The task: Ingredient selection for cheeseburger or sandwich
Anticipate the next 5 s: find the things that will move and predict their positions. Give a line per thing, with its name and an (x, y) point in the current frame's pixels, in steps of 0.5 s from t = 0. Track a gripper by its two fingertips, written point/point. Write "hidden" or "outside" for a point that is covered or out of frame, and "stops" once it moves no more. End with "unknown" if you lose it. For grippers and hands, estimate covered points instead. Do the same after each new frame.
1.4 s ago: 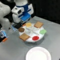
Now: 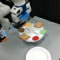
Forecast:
gripper: (21, 23)/(27, 18) (20, 25)/(25, 19) (17, 31)/(22, 24) (16, 36)/(21, 29) (16, 38)/(20, 30) (18, 40)/(21, 32) (20, 41)/(23, 33) (20, 42)/(22, 34) (21, 41)/(23, 34) (21, 41)/(23, 34) (22, 40)/(24, 33)

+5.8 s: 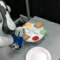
bread slice: (25, 37) (25, 37) (25, 37) (25, 37) (25, 36) (24, 35) (24, 35) (25, 36) (28, 38) (31, 40) (32, 40)
gripper: (22, 39)/(24, 32) (22, 39)/(24, 32) (22, 39)/(24, 32) (23, 38)/(24, 33) (23, 36)/(24, 35) (23, 36)/(23, 35) (23, 34)/(23, 33) (23, 37)/(24, 36) (26, 40)/(27, 39) (29, 40)/(30, 39) (29, 40)/(30, 39)

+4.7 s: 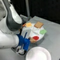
bread slice: (31, 40) (32, 41) (32, 41) (33, 41) (34, 44) (36, 49) (37, 53) (39, 56) (39, 58) (40, 57) (40, 57)
gripper: (29, 40)/(30, 39) (30, 41)/(30, 40) (30, 41)/(31, 40) (31, 41)/(31, 40) (32, 44)/(33, 43) (34, 49)/(34, 48) (35, 53)/(36, 52) (37, 56)/(37, 55) (38, 58)/(38, 57) (39, 57)/(39, 56) (39, 58)/(39, 55)

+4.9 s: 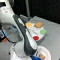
bread slice: (40, 57) (40, 57) (40, 58) hidden hidden (38, 56) stops
red tomato slice: (36, 38) (36, 38) (36, 38) hidden hidden (38, 37) stops
white paper plate: (38, 55) (38, 55) (38, 56) (37, 56) (36, 57) stops
gripper: (39, 57)/(39, 56) (38, 59)/(40, 53) outside/(40, 52) outside/(41, 54) outside/(44, 58) (38, 58)/(43, 51) (37, 58)/(42, 51) (34, 58)/(39, 50) (32, 58)/(37, 50) (28, 53)/(34, 45) (28, 47)/(34, 41)

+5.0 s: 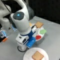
gripper: (28, 47)/(34, 41) (30, 38)/(36, 32) (28, 34)/(33, 29) (29, 28)/(34, 24) (28, 26)/(33, 23) (27, 27)/(31, 23) (28, 29)/(32, 25) (28, 31)/(32, 27) (28, 31)/(33, 26) (30, 32)/(35, 27) (29, 33)/(35, 29)

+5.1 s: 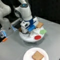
bread slice: (39, 25) (39, 25) (38, 25) (36, 24) (34, 24) (34, 23) (34, 23) (34, 23) hidden hidden (29, 24)
red tomato slice: (38, 37) (38, 37) (38, 37) (40, 36) (41, 35) (41, 34) (41, 34) (42, 34) (42, 33) (43, 32) (43, 31)
green lettuce leaf: (43, 32) (43, 32) (43, 31) (43, 30) (42, 28) (42, 28) (42, 28) (42, 28) (41, 27) (40, 26) (40, 26)
brown burger patty: (21, 30) (21, 30) (21, 30) (21, 32) (21, 34) (21, 34) (21, 34) (21, 34) (21, 35) (22, 36) (23, 37)
yellow cheese slice: hidden hidden hidden hidden (24, 27) (24, 27) (24, 27) (24, 27) (23, 28) (22, 29) (22, 29)
gripper: (29, 33)/(35, 29) (30, 33)/(35, 29) (30, 33)/(34, 29) (30, 33)/(33, 29) (30, 33)/(32, 29) (30, 33)/(31, 28) (30, 34)/(32, 28) (32, 34)/(32, 29) (33, 34)/(32, 29) (33, 34)/(31, 29) (34, 34)/(31, 29)

